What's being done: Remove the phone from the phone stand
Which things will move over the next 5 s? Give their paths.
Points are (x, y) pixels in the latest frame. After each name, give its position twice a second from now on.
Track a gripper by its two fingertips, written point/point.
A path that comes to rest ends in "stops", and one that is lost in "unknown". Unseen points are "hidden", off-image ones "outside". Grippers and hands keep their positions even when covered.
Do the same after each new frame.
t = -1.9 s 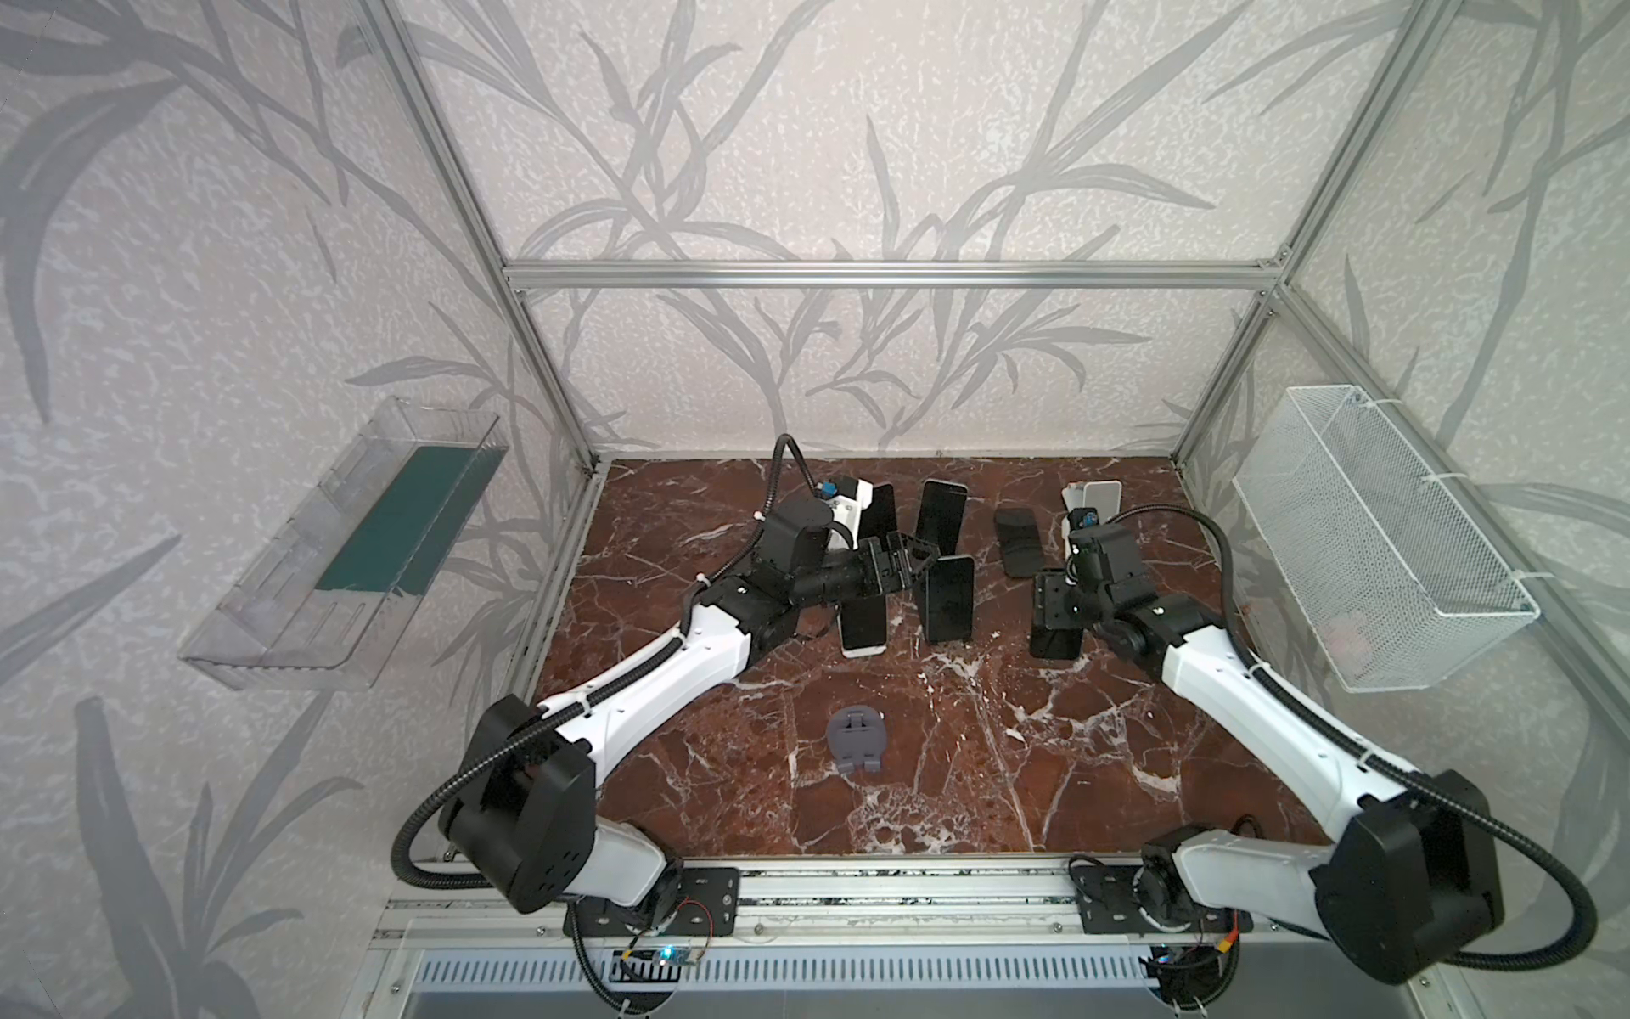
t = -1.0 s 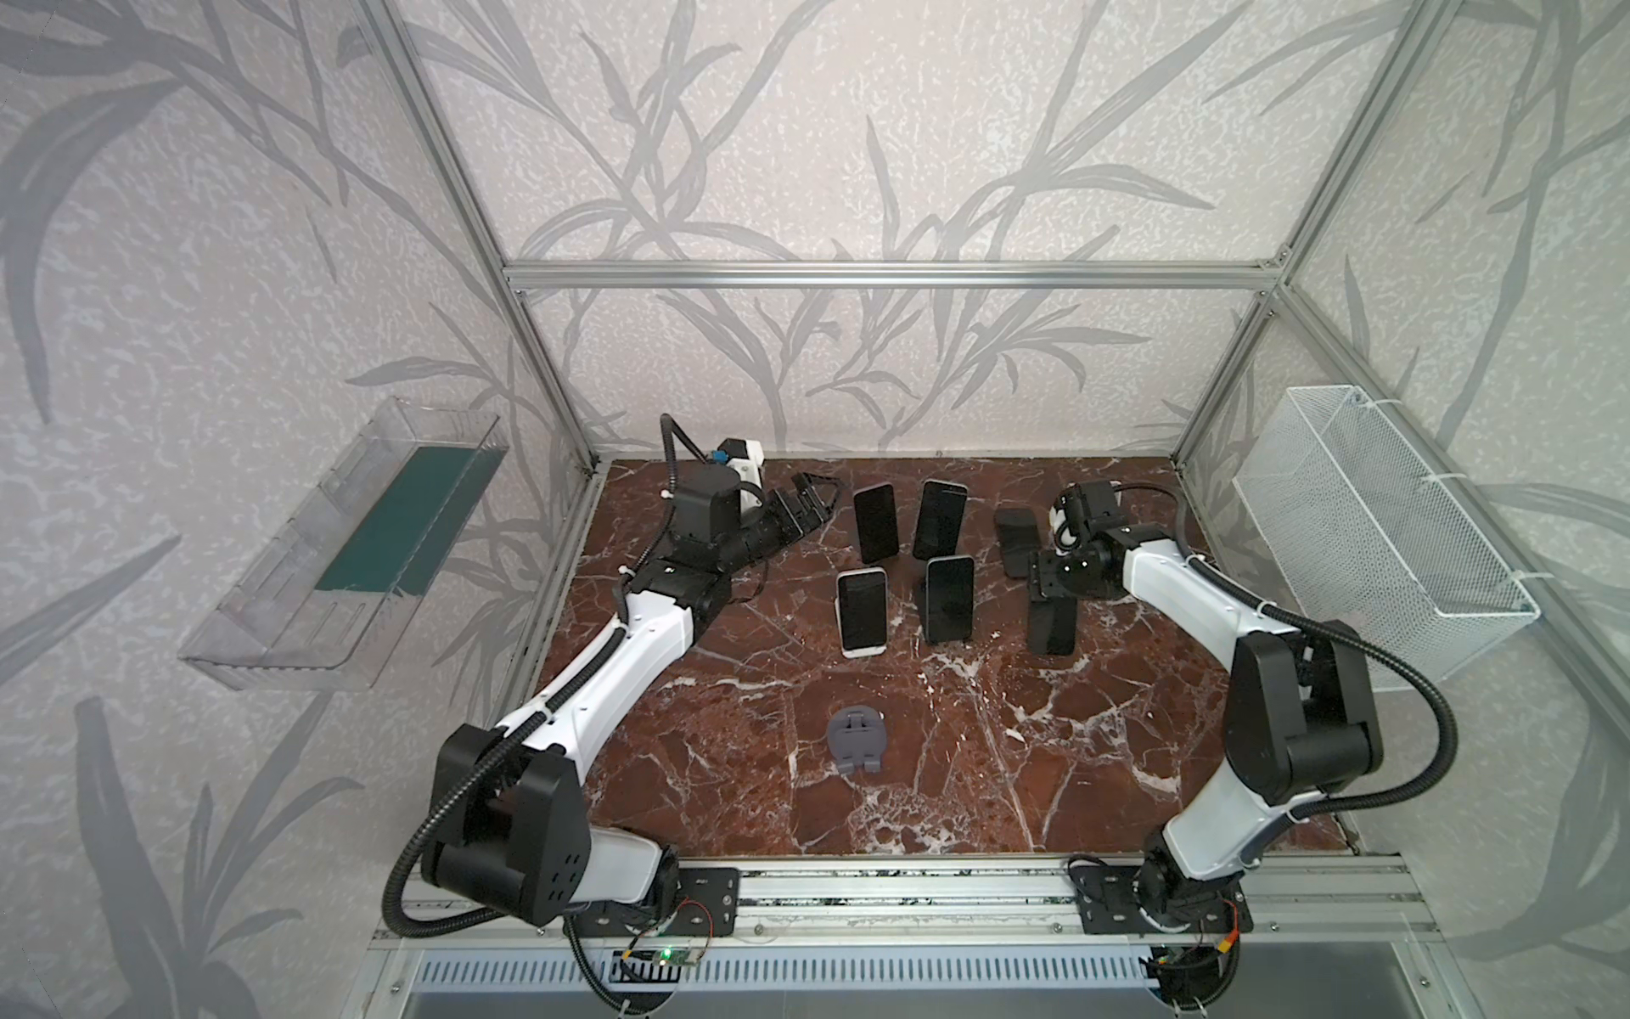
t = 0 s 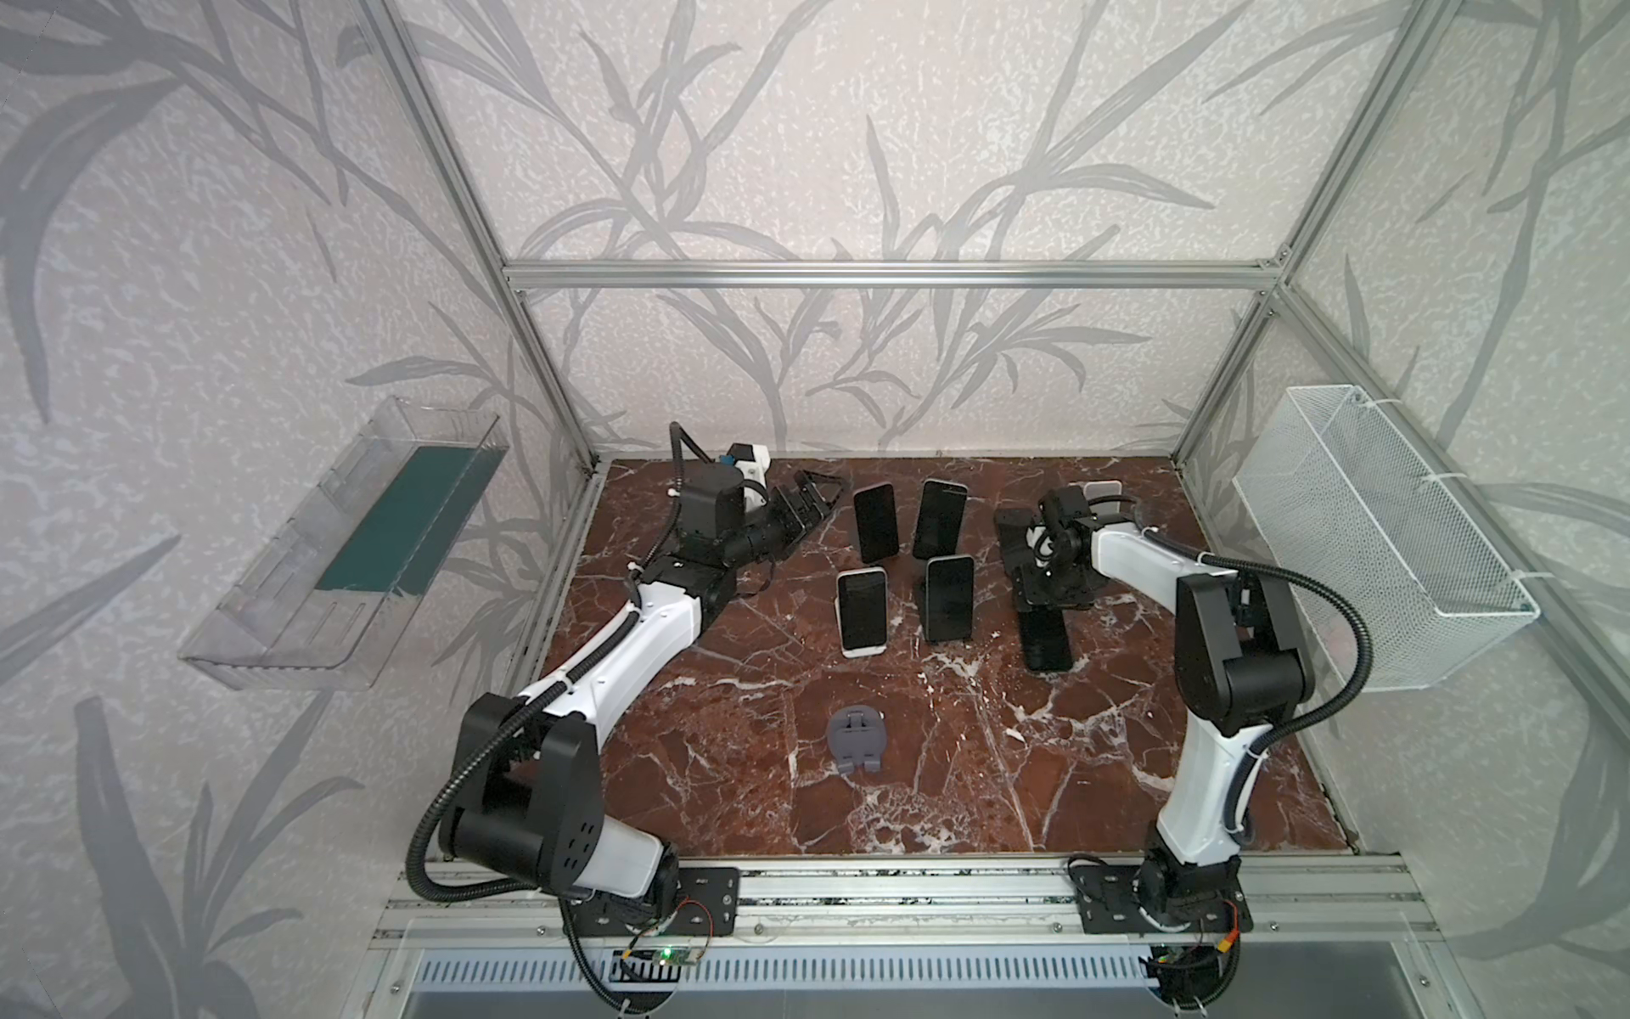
left gripper: (833, 479)/(843, 499) (831, 479)/(841, 499) (828, 477)/(839, 498) (825, 474)/(835, 497) (792, 461)/(805, 484) (775, 476)/(788, 498) (768, 492)/(781, 512) stops
right gripper: (1016, 601)/(1065, 599) (1018, 600)/(1066, 597) (1017, 596)/(1067, 593) (1014, 591)/(1067, 588) (1042, 538)/(1072, 543) (923, 676)/(950, 696) (840, 763)/(856, 792) (790, 779)/(807, 808) (801, 775)/(819, 803) (822, 757)/(843, 787) (844, 740)/(866, 770)

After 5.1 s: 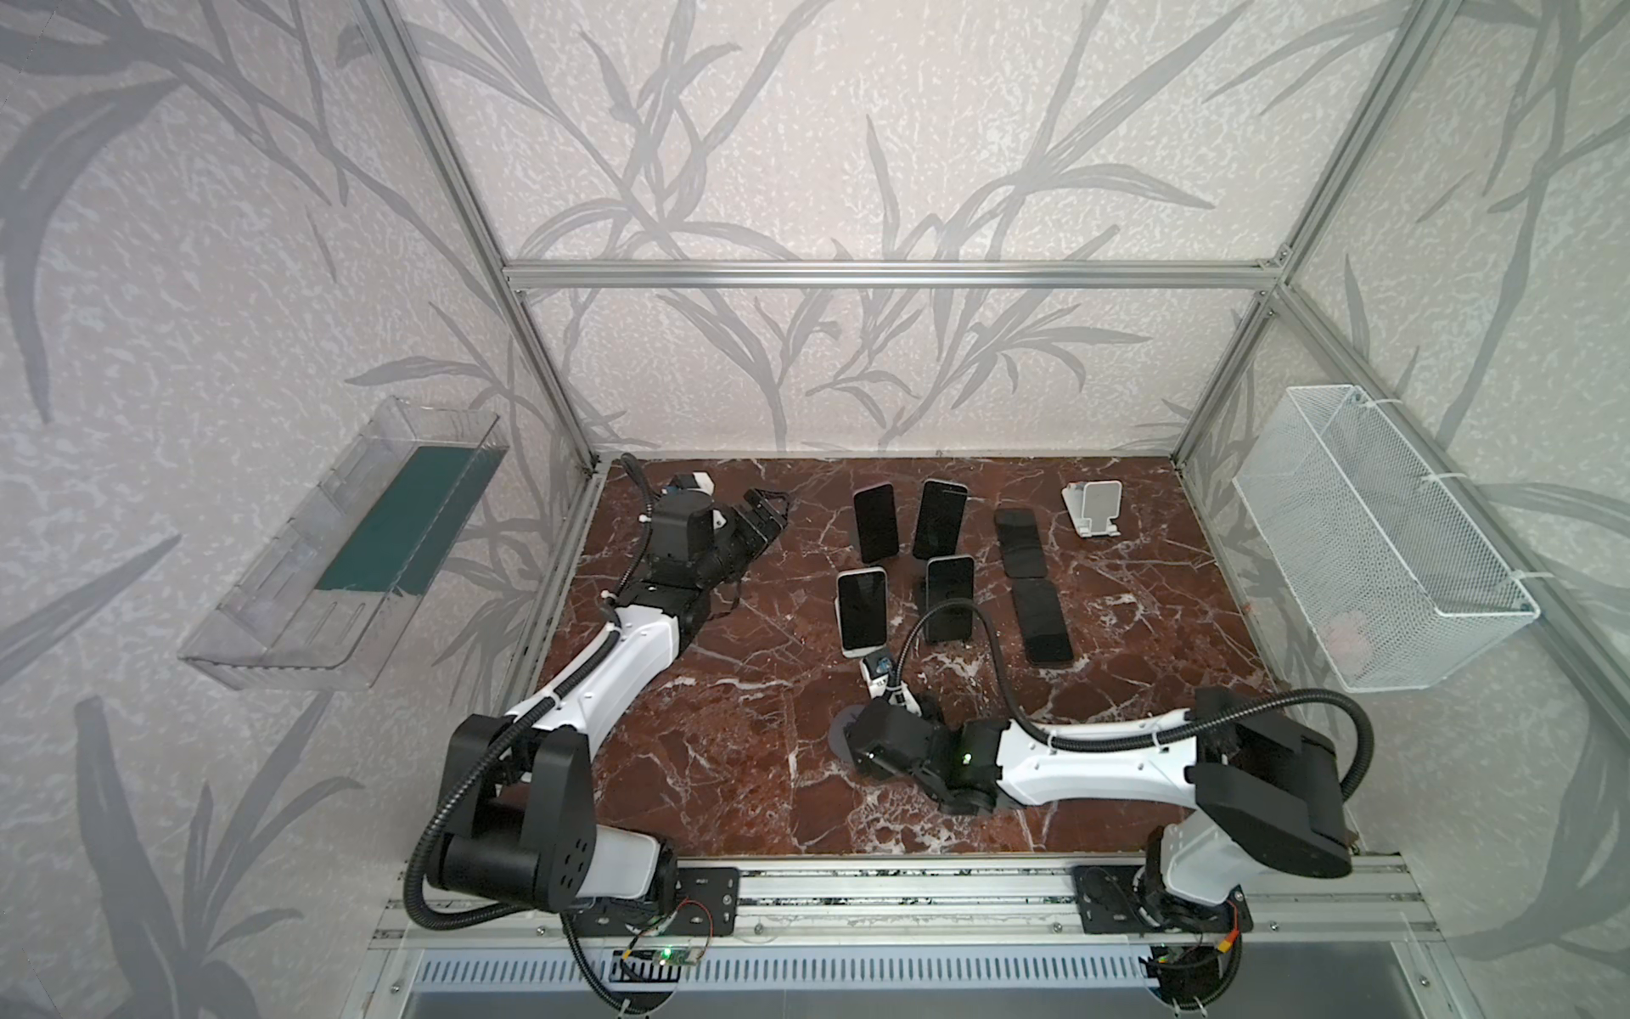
grey round phone stand: (856, 739) (857, 739) (859, 738) (873, 715) (951, 649) (1041, 589) (1106, 553) (1105, 568) (1113, 572) stops
left gripper: (777, 494)/(790, 512) (781, 496)/(794, 515) (786, 497)/(797, 517) (789, 495)/(799, 516) (801, 500)/(811, 522) (813, 505)/(823, 528) (820, 507)/(827, 530) (815, 502)/(825, 525) (815, 502)/(825, 525) (813, 500)/(823, 523) (794, 493)/(805, 515)
right gripper: (848, 736)/(871, 767) (854, 742)/(877, 770) (859, 745)/(881, 771) (876, 727)/(898, 751) (952, 669)/(975, 687) (1036, 603)/(1056, 620) (1096, 549)/(1112, 569) (1097, 560)/(1117, 578) (1104, 559)/(1124, 577) (1103, 561)/(1129, 580) (1077, 578)/(1106, 598)

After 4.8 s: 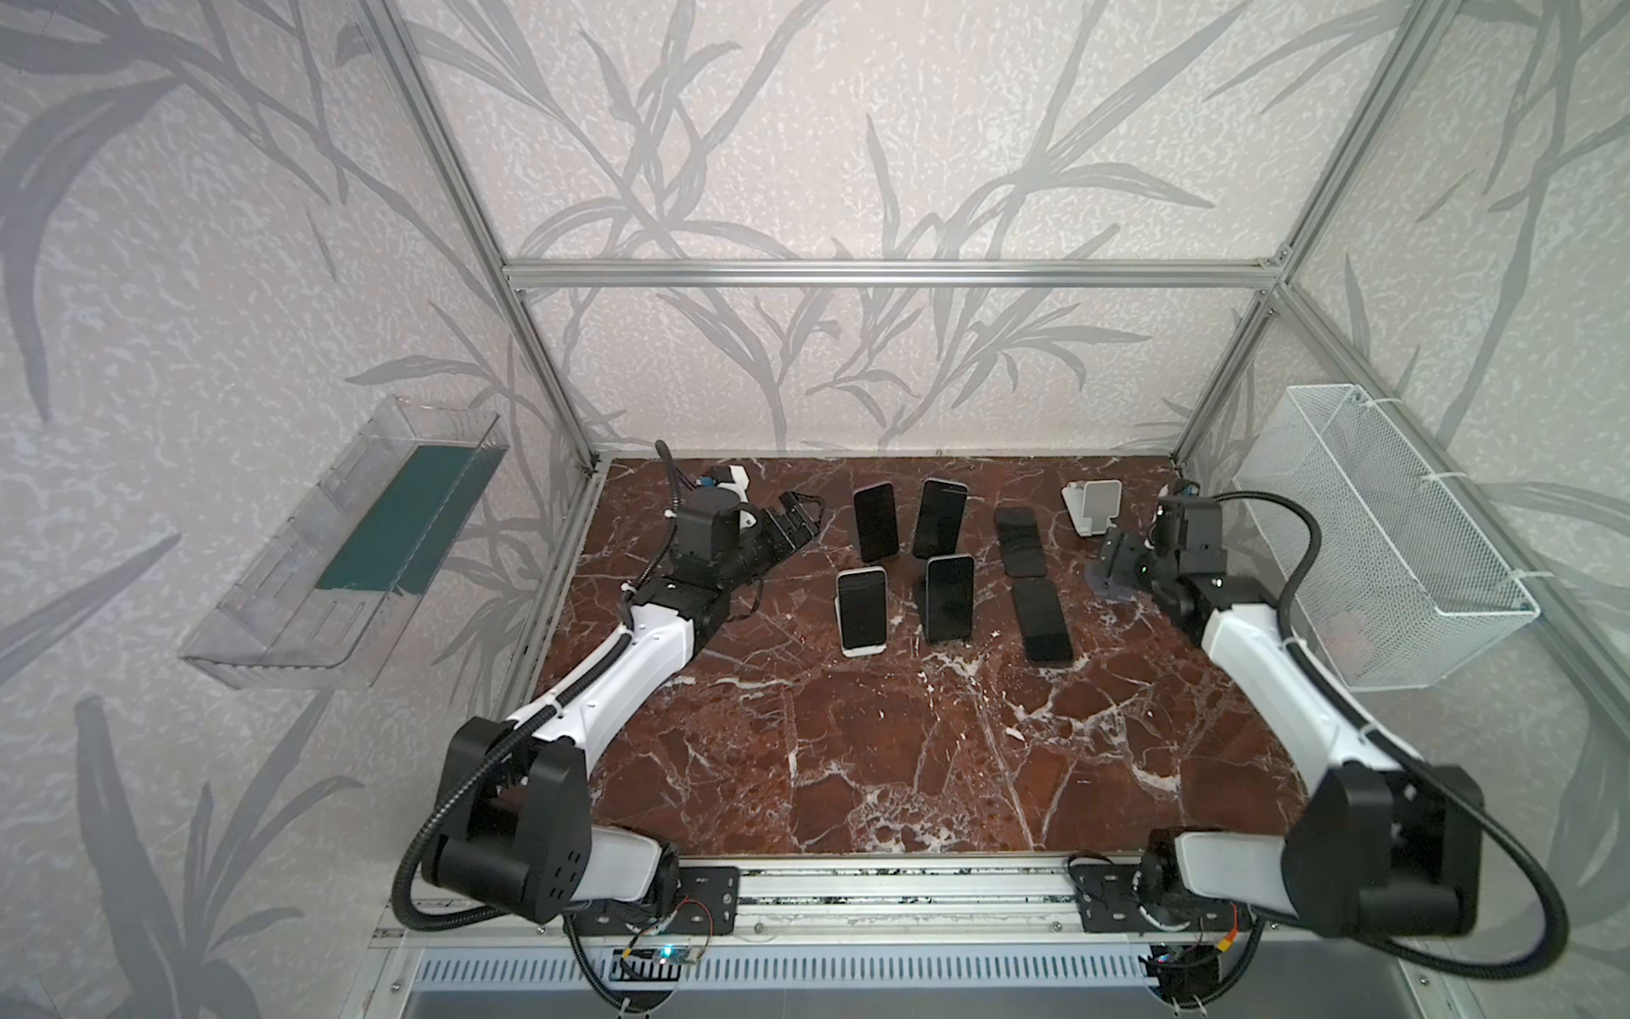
black phone: (948, 599) (948, 599) (948, 599) (947, 599) (945, 599) (945, 583) (993, 599) (1021, 654) (1048, 710) (1068, 752) (1057, 743)
left gripper: (810, 497)/(820, 520) (769, 487)/(782, 507) (772, 484)/(785, 504) (774, 484)/(787, 504) (774, 484)/(787, 504) (777, 487)/(790, 507) (790, 489)/(800, 509) stops
right gripper: (1103, 555)/(1133, 576) (1039, 611)/(1065, 632) (925, 594)/(972, 600) (917, 586)/(970, 593) (919, 586)/(968, 591) (922, 576)/(968, 581) (970, 588)/(1014, 596) (996, 634)/(1043, 639) (1021, 679)/(1072, 682) (1039, 714)/(1093, 714) (1028, 703)/(1081, 703)

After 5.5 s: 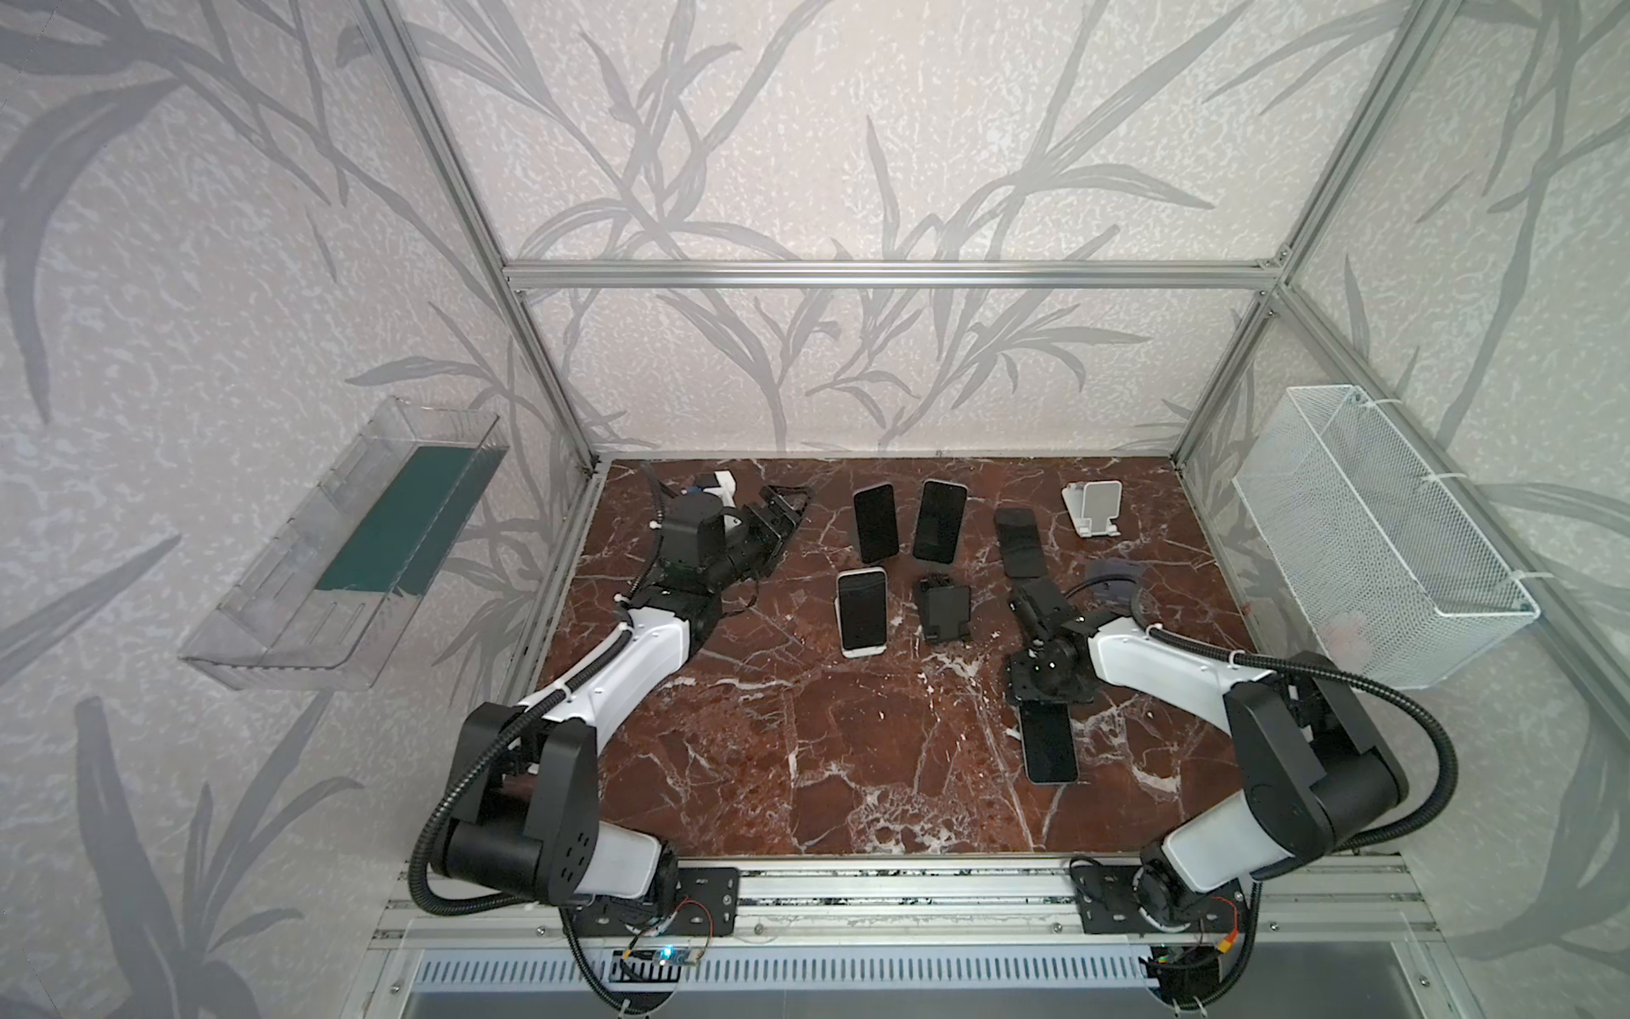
black phone stand: (942, 609) (942, 609) (942, 609) (942, 609) (942, 609) (942, 609) (942, 609) (942, 609) (942, 609) (948, 611) (1037, 596)
right gripper: (1016, 693)/(1070, 693) (1012, 696)/(1066, 695) (1005, 706)/(1061, 703) (1001, 706)/(1057, 701) (1004, 707)/(1060, 702) (1016, 700)/(1073, 694) (1002, 683)/(1063, 680) (945, 623)/(991, 627) (917, 601)/(960, 609) (930, 606)/(963, 611) (1022, 591)/(1052, 599)

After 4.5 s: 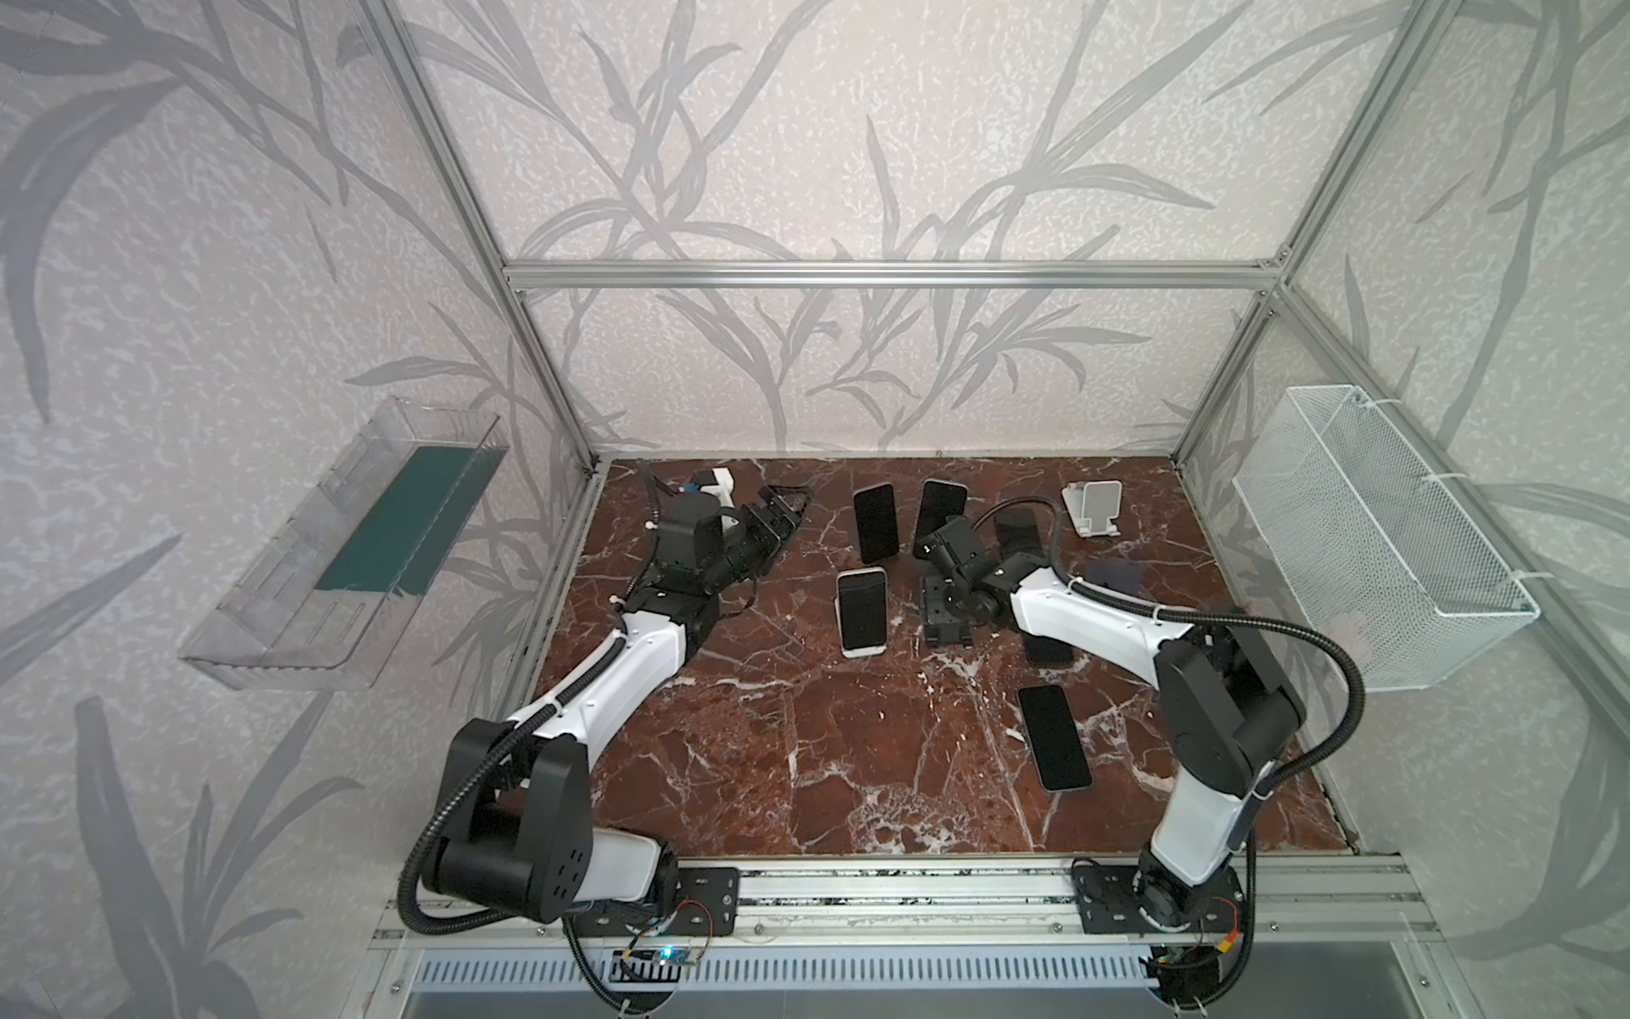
black phone stand: (948, 611) (1037, 596) (1126, 639) (1139, 663) (1141, 665) hidden (1141, 665) stops
right gripper: (930, 606)/(963, 611) (1021, 591)/(1052, 599) (1110, 629)/(1141, 643) (1116, 638)/(1147, 655) (1087, 594)/(1120, 619) (954, 615)/(991, 631) (843, 627)/(889, 634) (838, 612)/(885, 622) stops

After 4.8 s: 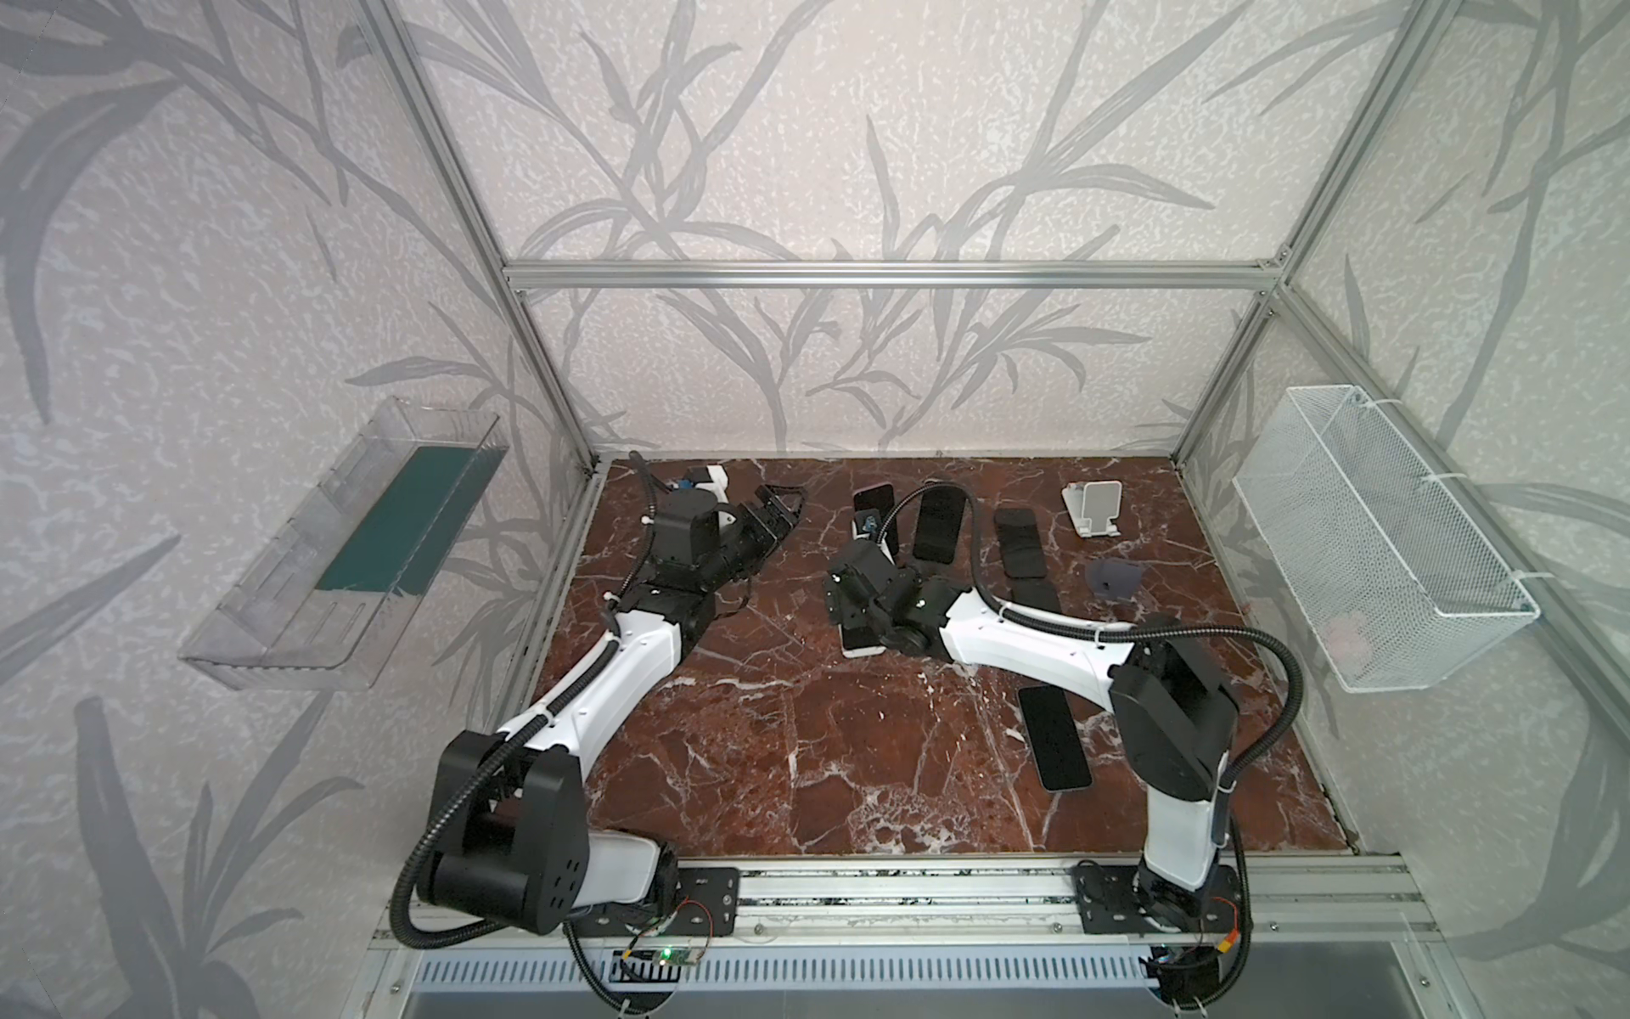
silver-edged black phone: (861, 609) (862, 612) (874, 611) (923, 603) (984, 614) (975, 625) stops
right gripper: (830, 601)/(884, 611) (836, 606)/(885, 613) (852, 606)/(897, 612) (902, 599)/(945, 605) (963, 599)/(1007, 601) stops

